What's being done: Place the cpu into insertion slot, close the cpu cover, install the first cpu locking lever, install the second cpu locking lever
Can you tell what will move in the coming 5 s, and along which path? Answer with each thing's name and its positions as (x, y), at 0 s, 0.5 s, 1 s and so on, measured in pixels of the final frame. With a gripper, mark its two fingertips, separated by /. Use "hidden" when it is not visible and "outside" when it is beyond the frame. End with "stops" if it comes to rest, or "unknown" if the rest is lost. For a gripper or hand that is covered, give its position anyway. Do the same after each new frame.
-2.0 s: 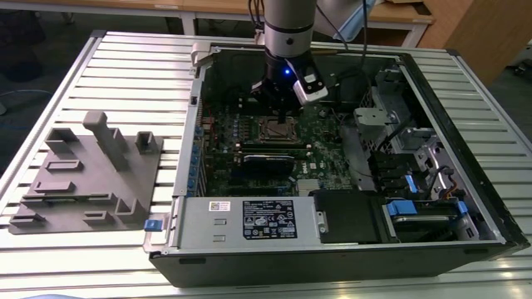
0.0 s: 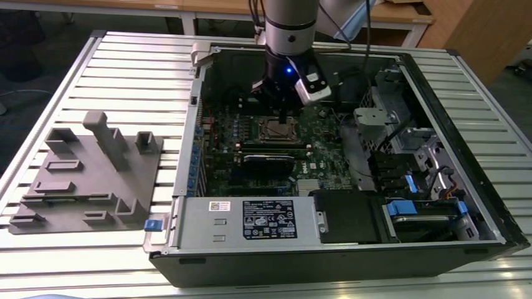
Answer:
gripper: (283, 121)/(283, 121) (283, 124)/(283, 124) (284, 127)/(284, 127) (284, 130)/(284, 130) (284, 131)/(283, 131) (281, 132)/(281, 132) (279, 134)/(279, 134) (277, 136)/(277, 136) stops

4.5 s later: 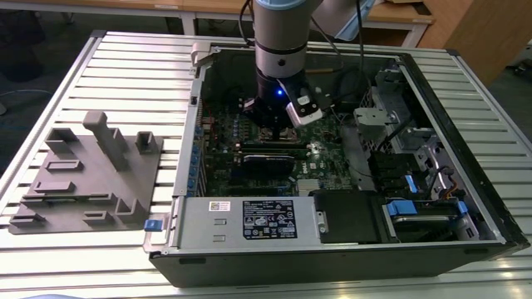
gripper: (276, 138)/(276, 138) (275, 138)/(275, 138) (274, 138)/(273, 138) (272, 139)/(272, 139) (272, 139)/(272, 139) (271, 139)/(271, 139) (270, 140)/(269, 140) (267, 141)/(267, 141) stops

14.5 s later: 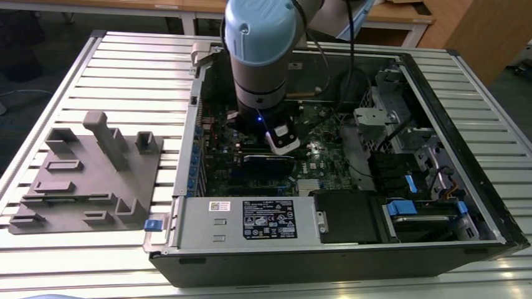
gripper: (261, 139)/(261, 139) (260, 139)/(260, 139) (258, 139)/(258, 139) (258, 139)/(258, 139) (258, 137)/(258, 137) (258, 136)/(258, 136) (259, 136)/(258, 136) (263, 135)/(263, 135) (269, 133)/(268, 133) stops

